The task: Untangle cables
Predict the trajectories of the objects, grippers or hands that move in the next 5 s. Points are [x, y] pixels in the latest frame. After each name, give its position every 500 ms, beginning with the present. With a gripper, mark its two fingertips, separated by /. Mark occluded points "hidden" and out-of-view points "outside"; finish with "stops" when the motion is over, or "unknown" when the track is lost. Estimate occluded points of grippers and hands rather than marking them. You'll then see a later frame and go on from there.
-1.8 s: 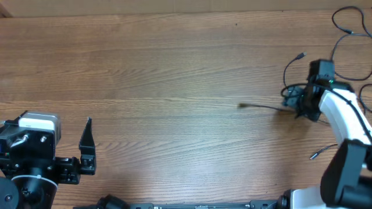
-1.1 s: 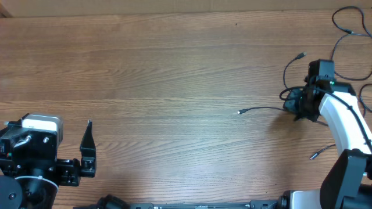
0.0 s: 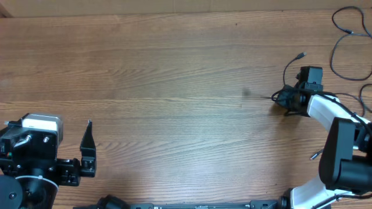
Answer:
black USB cable: [311, 94] [310, 81] stops
robot's left gripper: [32, 117]/[90, 124] [30, 109]/[89, 115] [38, 99]/[96, 105] [36, 103]/[94, 109] outside/[62, 197] [76, 116]/[121, 123] [99, 132]/[136, 139] [108, 138]/[142, 144] [108, 150]/[142, 156] stops
robot's right gripper: [284, 99]/[284, 99] [289, 83]/[289, 83] [309, 85]/[309, 85] [327, 78]/[327, 78] [343, 137]/[354, 140] [303, 129]/[343, 126] [308, 121]/[355, 115] [308, 122]/[354, 115] [298, 136]/[339, 131] [293, 118]/[332, 113] [268, 118]/[298, 113]

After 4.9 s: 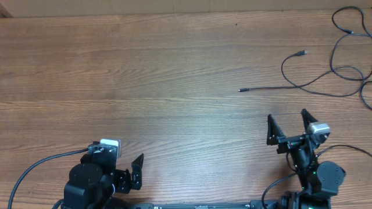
robot's left gripper: [108, 150]/[142, 156] [108, 150]/[142, 156] [108, 150]/[142, 156] [100, 113]/[134, 116] [97, 122]/[129, 124] [91, 123]/[124, 124] [91, 123]/[124, 124] [91, 123]/[124, 124] [91, 123]/[124, 124] stops
robot's right gripper: [271, 116]/[302, 110] [263, 122]/[291, 115] [260, 123]/[288, 115] [260, 123]/[288, 115] [260, 123]/[288, 115] [260, 123]/[288, 115] [260, 123]/[288, 115] [266, 120]/[295, 115] [274, 117]/[305, 117] stops

